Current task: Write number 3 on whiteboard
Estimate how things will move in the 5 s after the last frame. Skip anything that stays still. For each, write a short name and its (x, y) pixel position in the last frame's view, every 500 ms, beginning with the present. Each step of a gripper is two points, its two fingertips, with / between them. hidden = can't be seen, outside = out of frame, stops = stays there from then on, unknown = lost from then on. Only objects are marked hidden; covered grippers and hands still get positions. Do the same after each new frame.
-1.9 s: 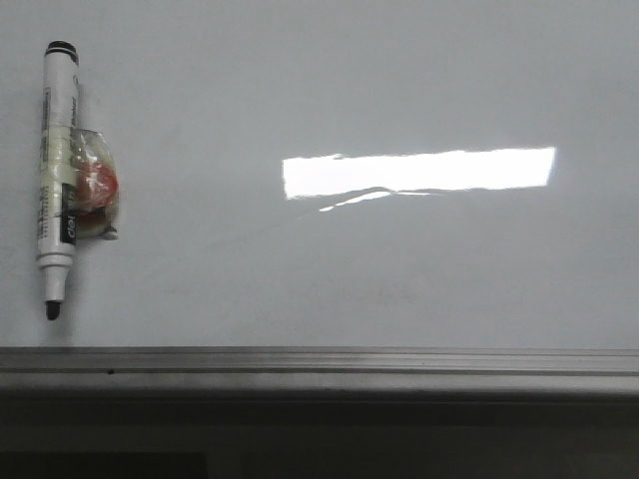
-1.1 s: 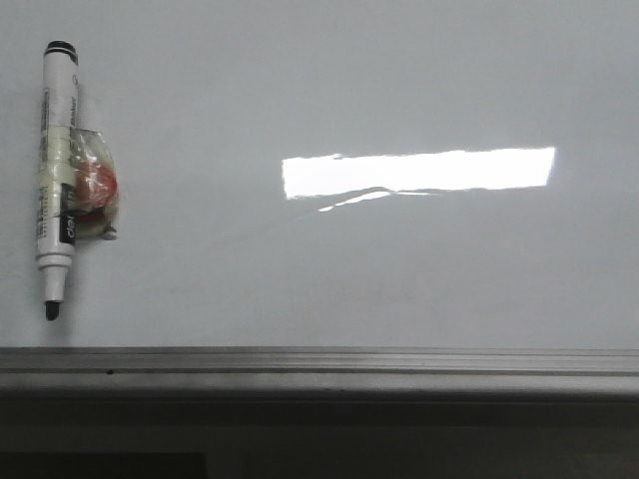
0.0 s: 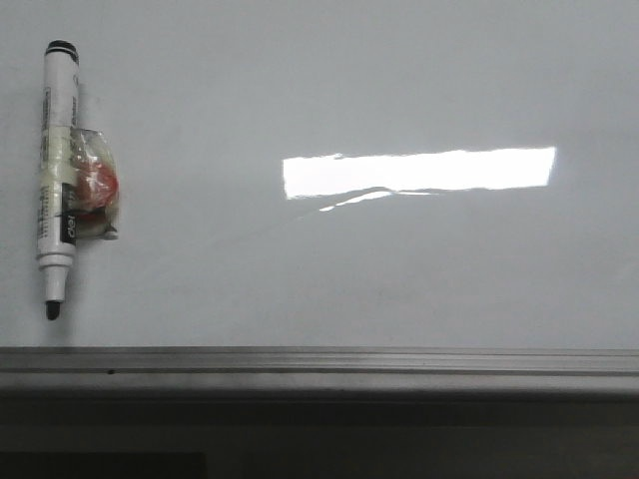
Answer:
white marker with taped red magnet: (63, 178) (63, 178) (63, 178) (63, 178) (93, 163) (138, 122) (161, 116) (161, 134) (178, 81) (237, 0) (335, 12)
left gripper: outside outside outside (86, 222)/(35, 228) (99, 240)/(61, 229) (129, 225)/(96, 188) (142, 227)/(109, 175) (138, 243)/(105, 190) (98, 220)/(65, 155) (23, 162)/(0, 89) (20, 157)/(0, 85)
right gripper: outside outside outside outside outside outside outside (117, 105)/(227, 98) (128, 90)/(200, 88) outside outside

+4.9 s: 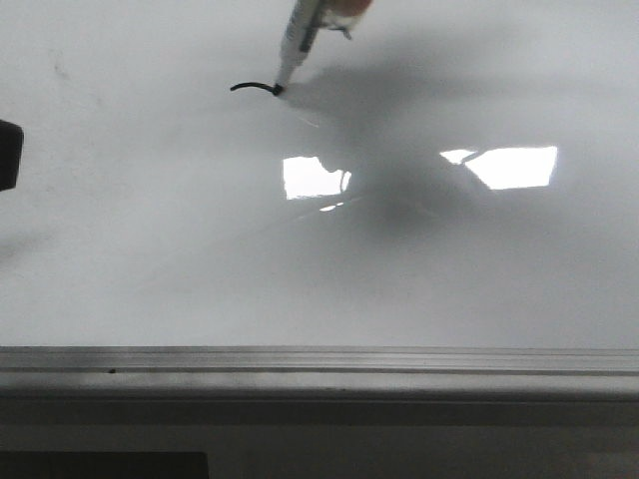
white marker with taped red magnet: (327, 0) (367, 62) (213, 59) (116, 55) (89, 91) (56, 151) (67, 160) stops
left gripper: (20, 157)/(0, 85) (20, 157)/(0, 85) (76, 187)/(44, 109) (121, 188)/(78, 121) (119, 191)/(76, 159) (93, 225)/(58, 219) (105, 197)/(60, 205) outside outside outside outside
right gripper: outside (349, 22)/(387, 14) (190, 11)/(236, 5) (87, 3)/(141, 0) (76, 0)/(135, 0) outside outside outside outside outside outside

